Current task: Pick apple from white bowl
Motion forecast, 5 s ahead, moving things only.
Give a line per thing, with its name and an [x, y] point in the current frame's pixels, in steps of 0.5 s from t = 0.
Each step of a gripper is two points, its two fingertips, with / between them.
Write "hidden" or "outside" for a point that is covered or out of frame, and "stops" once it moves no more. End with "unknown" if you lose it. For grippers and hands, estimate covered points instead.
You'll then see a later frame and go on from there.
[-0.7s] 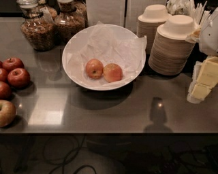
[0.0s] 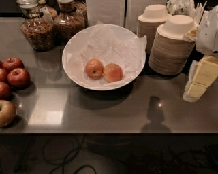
robot gripper: [189, 100]/[185, 39] [178, 97]/[174, 38] [167, 94]/[163, 37] [155, 91]/[155, 37] [141, 86]/[140, 37] [127, 84]/[127, 36] [120, 83]/[119, 39] [116, 81]/[115, 43] [115, 75]/[115, 47] [115, 73]/[114, 49] [114, 78]/[113, 54]

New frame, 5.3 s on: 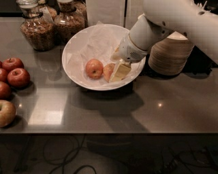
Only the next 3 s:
red-yellow apple: [113, 73] [113, 73] [113, 73] [113, 73] [113, 73] [112, 71] [109, 67]
robot gripper: [112, 82]/[111, 59] [110, 83]/[108, 63] [110, 82]/[108, 64] [109, 82]/[108, 65] [109, 82]/[108, 66] [108, 80]/[107, 64] [106, 76]/[103, 58]

